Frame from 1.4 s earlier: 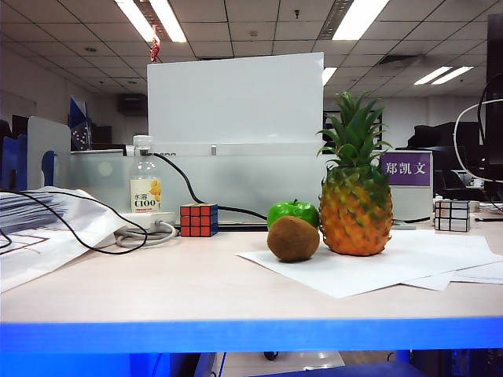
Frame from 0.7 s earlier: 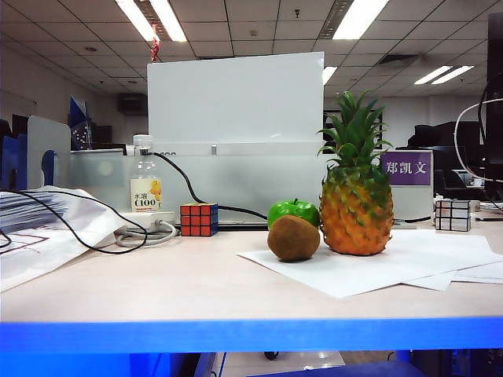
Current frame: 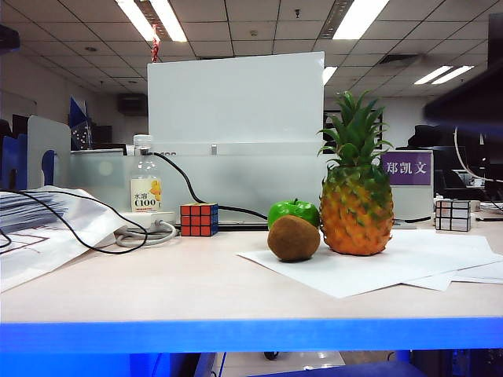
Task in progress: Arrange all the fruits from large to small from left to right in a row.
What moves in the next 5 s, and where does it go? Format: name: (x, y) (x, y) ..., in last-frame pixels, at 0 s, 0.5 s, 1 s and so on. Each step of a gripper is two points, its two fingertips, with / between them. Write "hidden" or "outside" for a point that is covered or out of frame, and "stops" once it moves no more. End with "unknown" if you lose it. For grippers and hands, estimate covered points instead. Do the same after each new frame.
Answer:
brown kiwi: (293, 239) (293, 239) (293, 239) (293, 239) (294, 239) (299, 238) (294, 223) (303, 195) (439, 228) (474, 251) (480, 264)
robot's right gripper: (432, 105)/(434, 108) (302, 151)/(357, 151) (243, 192)/(298, 180) (271, 206)/(323, 187) (269, 229)/(320, 208) (273, 246)/(323, 225) (278, 253)/(313, 239) (276, 204)/(312, 194) (418, 232)/(467, 216) (465, 281)/outside (433, 246)/outside

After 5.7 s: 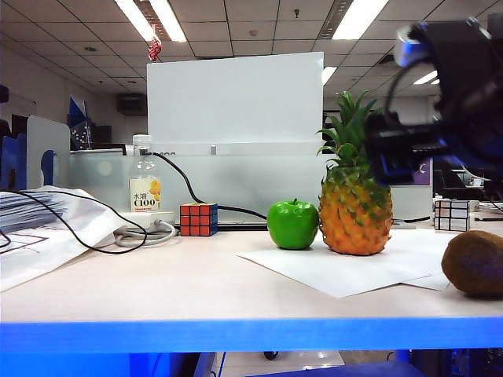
pineapple: (356, 184) (356, 184) (356, 184) (356, 184) (356, 184) (330, 164) (267, 119) (194, 150) (166, 185) (164, 197) (163, 198)
robot's right gripper: (375, 165)/(447, 157) (380, 104)/(444, 92) (335, 112)/(388, 103) (324, 126)/(372, 117) (344, 120)/(348, 119) (350, 71)/(354, 71) (280, 18)/(284, 19) (181, 44)/(185, 46) (148, 62)/(152, 64) (135, 84)/(140, 85) (133, 86)/(137, 87)

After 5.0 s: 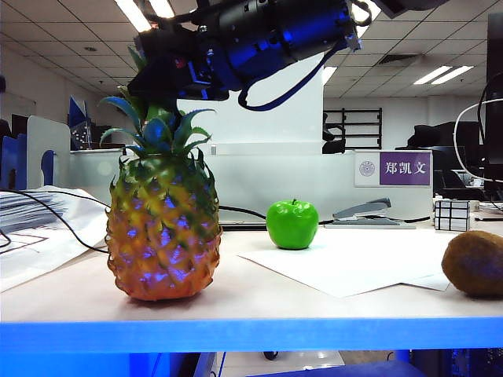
pineapple: (163, 198) (167, 197) (171, 194) stops
robot's right gripper: (133, 86)/(137, 87) (133, 87)/(138, 88) (117, 86)/(157, 88) outside (246, 37)/(297, 17) (279, 158)/(323, 149) (269, 189)/(312, 181) (265, 195)/(307, 187) (267, 218)/(309, 209) (266, 221)/(308, 212) (271, 218)/(307, 211)

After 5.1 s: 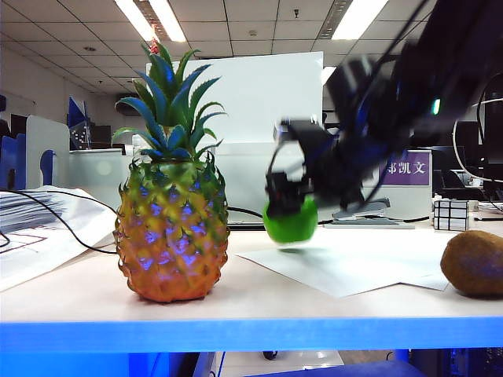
green apple: (290, 218) (327, 142) (324, 218) (335, 255) (337, 253) (335, 243) (332, 252) (338, 258) stops
robot's right gripper: (271, 213)/(307, 208) (306, 130)/(349, 130) (287, 210)/(336, 198) (301, 240)/(354, 228) (306, 240)/(361, 232) (304, 228)/(360, 221) (296, 238)/(357, 232) (282, 204)/(348, 202) outside outside outside

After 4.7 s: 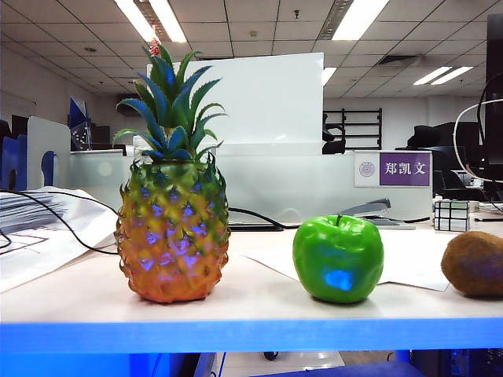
robot's right gripper: outside outside (501, 11)/(501, 11) outside outside outside outside outside outside outside outside

